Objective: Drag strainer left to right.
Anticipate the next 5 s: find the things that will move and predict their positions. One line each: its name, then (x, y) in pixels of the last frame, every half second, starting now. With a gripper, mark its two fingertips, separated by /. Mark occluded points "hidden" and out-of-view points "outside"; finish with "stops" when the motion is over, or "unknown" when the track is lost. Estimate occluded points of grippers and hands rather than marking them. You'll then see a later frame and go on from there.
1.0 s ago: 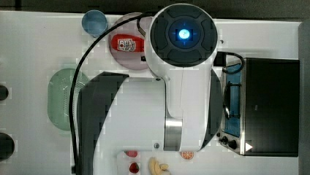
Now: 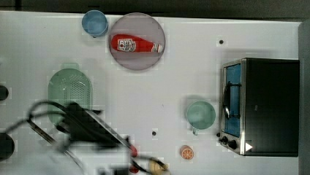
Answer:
green oval strainer: (70, 100) (70, 100) (70, 100) (70, 100) (76, 101) (83, 103) (101, 101) (127, 100) (140, 101) (157, 104) (171, 106)
gripper: (123, 144)/(94, 118) (80, 125)/(60, 107) (75, 115)/(66, 93) (80, 113)/(78, 93) (85, 117)/(84, 98) (93, 114)/(93, 95) (114, 113)/(115, 93) (139, 114)/(142, 94) (152, 114)/(154, 95) (167, 118)/(168, 99) (181, 120)/(183, 101)

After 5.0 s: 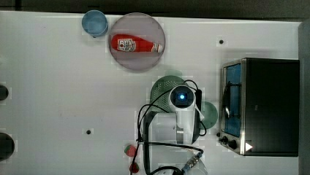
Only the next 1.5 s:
gripper: (181, 120)/(182, 101) (186, 116)/(183, 96) (175, 117)/(164, 94) (188, 119)/(165, 90)

